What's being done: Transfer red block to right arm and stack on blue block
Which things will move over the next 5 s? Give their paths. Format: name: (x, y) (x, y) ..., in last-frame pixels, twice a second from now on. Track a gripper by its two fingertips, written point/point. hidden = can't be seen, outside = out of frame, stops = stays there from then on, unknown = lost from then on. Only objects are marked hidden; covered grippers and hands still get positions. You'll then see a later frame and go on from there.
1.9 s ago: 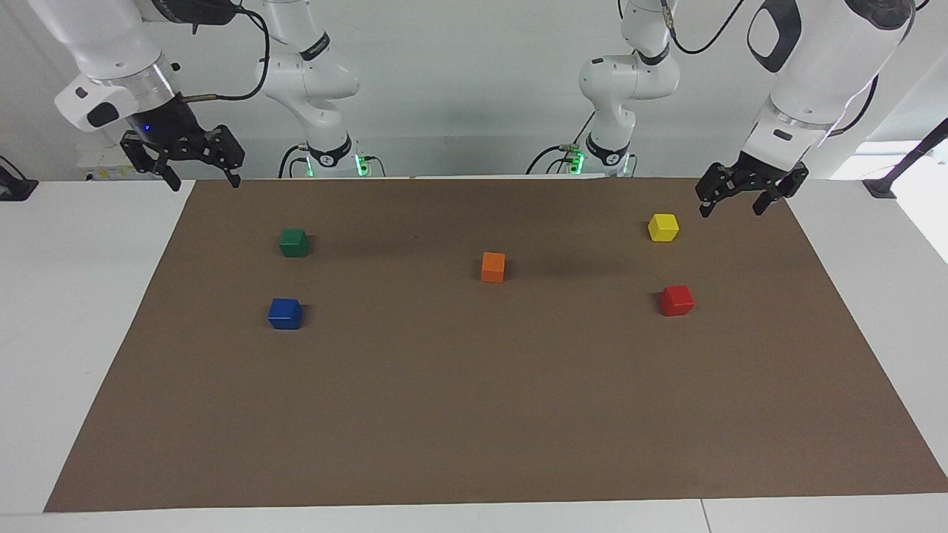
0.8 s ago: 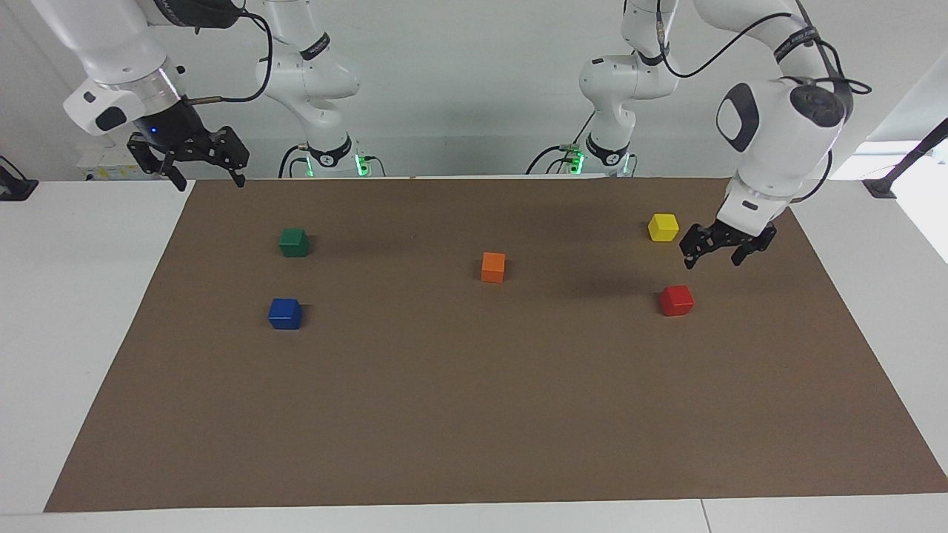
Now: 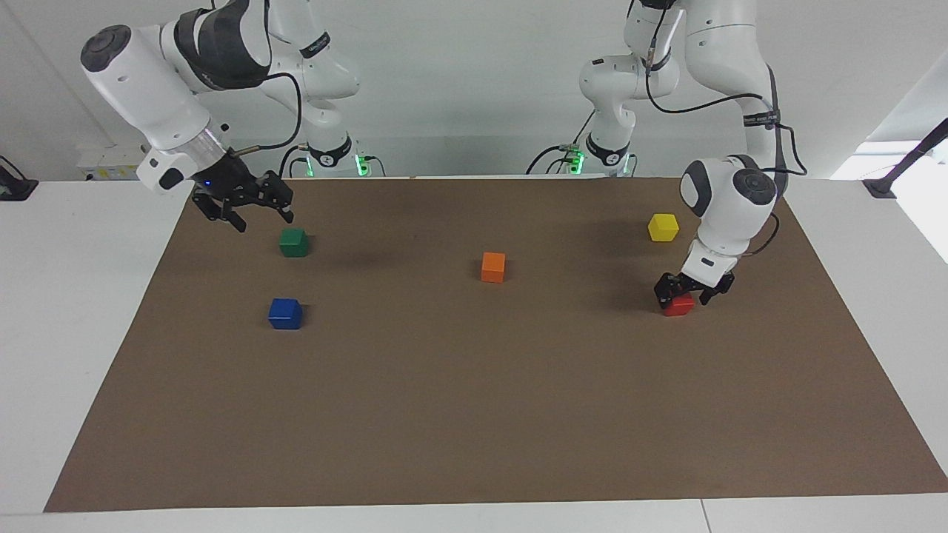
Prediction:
red block: (678, 301) (673, 292) (628, 248) (561, 191) (486, 167) (434, 149) (431, 147) (433, 148) (435, 150) (438, 161) (443, 172)
robot's left gripper: (665, 306)/(702, 302) (666, 303)/(686, 299) (626, 259)/(640, 246) (551, 198)/(553, 179) (453, 169)/(453, 147) (431, 167)/(431, 146) (432, 164)/(433, 144) (433, 164)/(434, 142) (489, 169)/(483, 135) (580, 216)/(587, 191) (671, 230)/(699, 212)
robot's right gripper: (245, 228)/(289, 220) (302, 244)/(329, 222) (352, 225)/(354, 189) (413, 173)/(390, 134) (429, 157)/(395, 127) (450, 156)/(412, 131) (450, 155)/(420, 134) (451, 153)/(429, 136) (451, 153)/(429, 136) (454, 164)/(433, 145) (460, 180)/(447, 157)

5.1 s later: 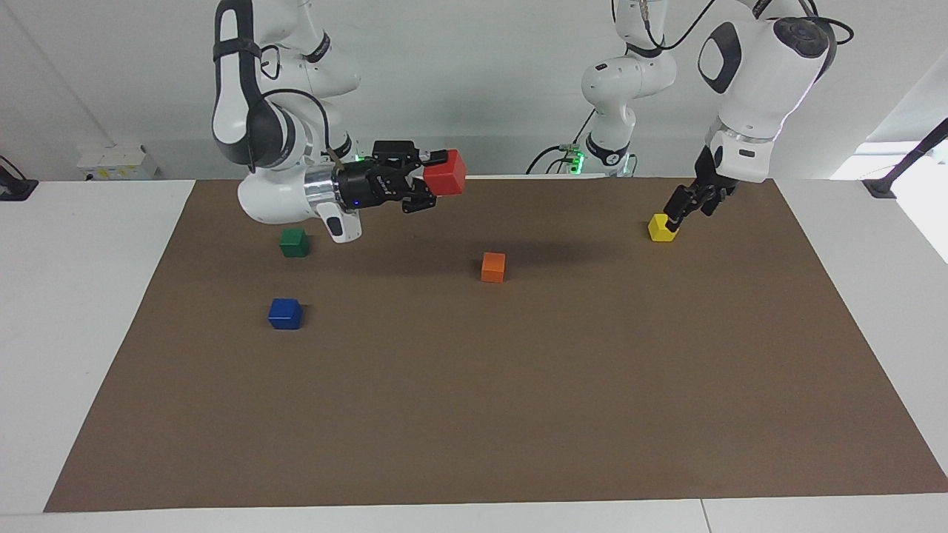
red block: (444, 173) (429, 169) (377, 172) (320, 186) (282, 222) (275, 273) (275, 300) stops
robot's left gripper: (674, 228)/(707, 212) (706, 233)/(750, 222) (703, 230)/(751, 222) (685, 222)/(733, 216) stops
robot's right gripper: (458, 182)/(449, 158) (435, 180)/(443, 156) (379, 179)/(402, 162) (300, 190)/(330, 186) (269, 218)/(299, 216) (262, 278)/(290, 276) (266, 302)/(293, 301) (264, 307)/(291, 306) (250, 304)/(294, 304) (229, 287)/(278, 284) (196, 226)/(252, 222)

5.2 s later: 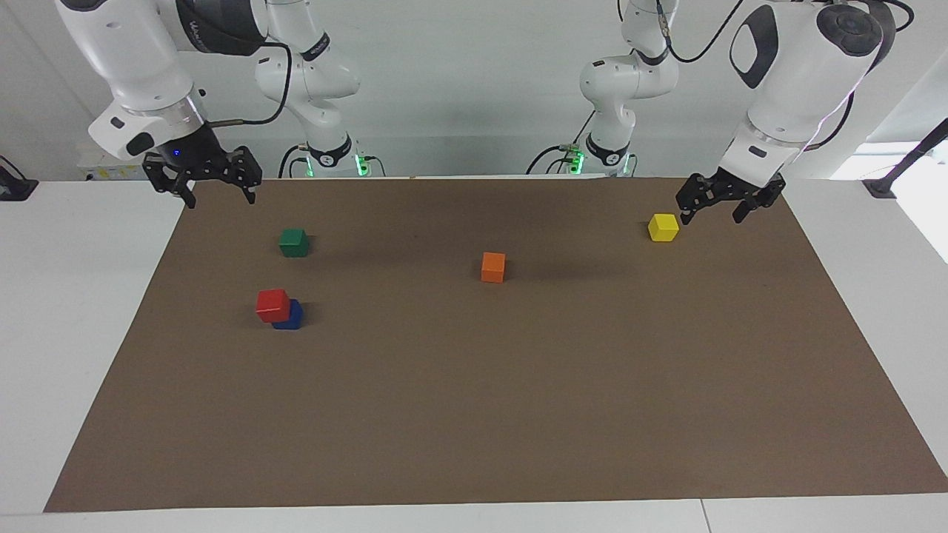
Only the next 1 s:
robot's left gripper: (688, 220)/(737, 217) (690, 216)/(738, 214) (693, 200)/(743, 197)

